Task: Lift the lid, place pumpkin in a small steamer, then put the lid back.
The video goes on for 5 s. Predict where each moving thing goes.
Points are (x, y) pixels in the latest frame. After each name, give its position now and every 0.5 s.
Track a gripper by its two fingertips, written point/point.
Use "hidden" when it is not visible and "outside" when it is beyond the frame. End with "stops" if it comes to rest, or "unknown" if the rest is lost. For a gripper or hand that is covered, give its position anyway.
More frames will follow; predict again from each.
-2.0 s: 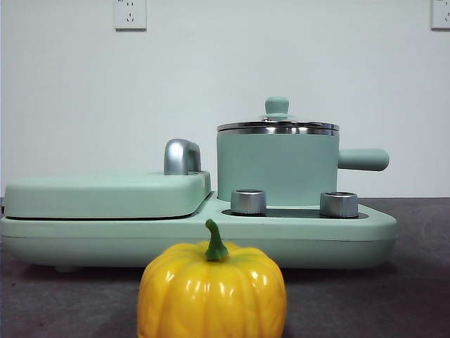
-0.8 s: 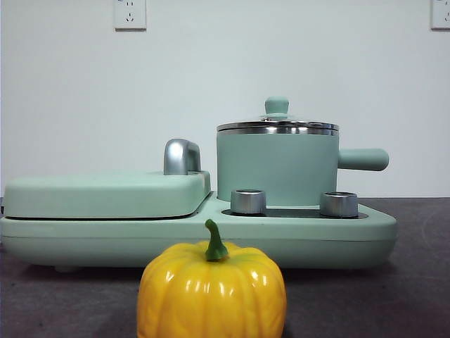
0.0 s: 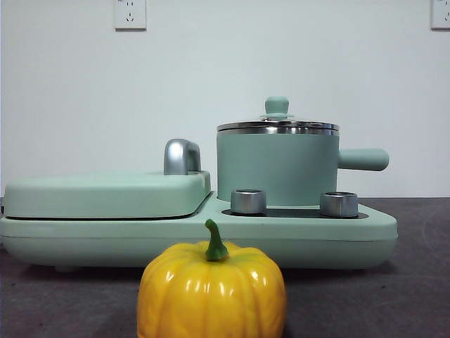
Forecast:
left gripper: outside (21, 16)/(26, 10) (65, 20)/(70, 14) (79, 15)/(92, 9) (132, 27)/(150, 18) (200, 65)/(218, 57) (250, 87)/(273, 80) (276, 90)/(299, 84) (272, 104)/(298, 100) (266, 111)/(295, 108) (277, 109)/(293, 108)
right gripper: outside outside (396, 2)/(402, 8) (393, 5)/(410, 8) stops

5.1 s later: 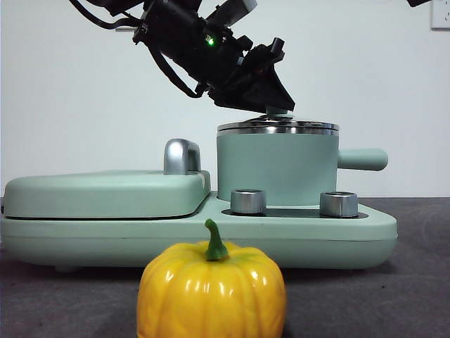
glass lid with green knob: (278, 118) (273, 110) (251, 73) (194, 54) (108, 63) (51, 53) (55, 51) (56, 49) (56, 49) (58, 46) (59, 44)
left gripper: (278, 109)/(293, 108) (274, 99)/(287, 96) (252, 55)/(266, 52) (196, 29)/(212, 28) (114, 37)/(129, 37) (56, 31)/(73, 31) (61, 29)/(78, 29) (62, 26)/(78, 26) (62, 25)/(78, 25) (63, 22)/(79, 22) (64, 21)/(80, 21)
right gripper: (390, 0)/(412, 6) (390, 0)/(412, 6) (390, 0)/(412, 6) (390, 0)/(411, 6) (387, 0)/(407, 6) (351, 3)/(365, 19) (291, 63)/(322, 70) (250, 145)/(305, 125) (225, 232)/(288, 196) (203, 309)/(273, 257) (208, 333)/(275, 281)

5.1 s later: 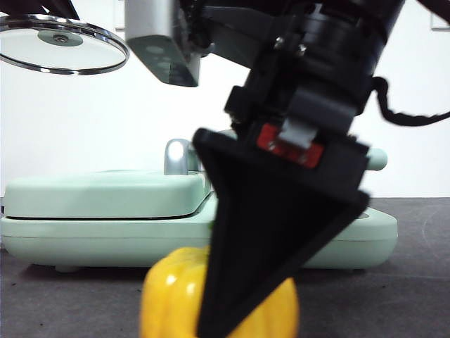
yellow toy pumpkin: (219, 303) (278, 194) (357, 64) (341, 35) (298, 58) (280, 102) hidden hidden hidden hidden hidden
right gripper: (210, 335)/(276, 283) (254, 181)/(323, 160) (320, 47)/(411, 49) (307, 19)/(385, 24) (269, 49)/(330, 50) (254, 97)/(307, 94) (249, 136)/(298, 133) (246, 168)/(293, 165) (240, 173)/(290, 171) (238, 97)/(284, 105) (254, 38)/(301, 48)

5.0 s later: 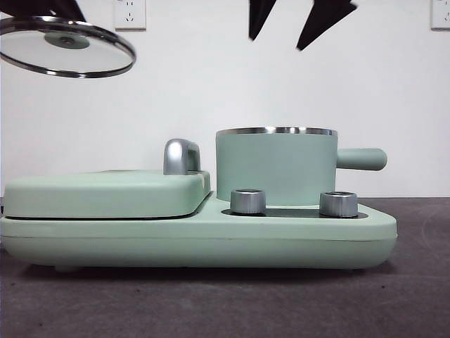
glass lid with green knob: (65, 46) (87, 42) (135, 49) (207, 66) (257, 96) (275, 114) (279, 114) (278, 116) stops
left gripper: (70, 24)/(87, 23) (95, 19)/(112, 18) (141, 26)/(157, 25) (208, 45)/(223, 42) (257, 81)/(270, 79) (277, 103)/(289, 101) (281, 103)/(293, 101) (281, 105)/(294, 103) (280, 106)/(293, 104) (279, 108)/(292, 107) (270, 104)/(288, 101)
right gripper: (252, 39)/(300, 49) (308, 12)/(355, 25) (395, 3)/(431, 13) (440, 15)/(449, 30) outside outside outside outside outside outside outside

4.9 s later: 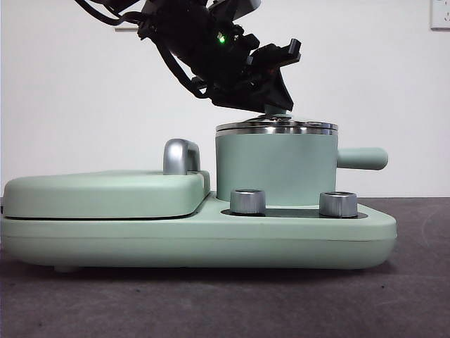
left gripper: (278, 109)/(292, 108) (237, 86)/(271, 77) (126, 55)/(160, 38) (18, 66)/(57, 50) (4, 86)/(29, 75) (0, 91)/(6, 85) (0, 80)/(4, 73) outside outside outside outside
right gripper: outside outside (410, 50)/(447, 69) (337, 60)/(386, 76) (336, 59)/(366, 70) (340, 55)/(347, 58) (340, 55)/(347, 58) (340, 55)/(347, 58) (340, 54)/(346, 58) (349, 52)/(356, 56) (386, 48)/(392, 52)

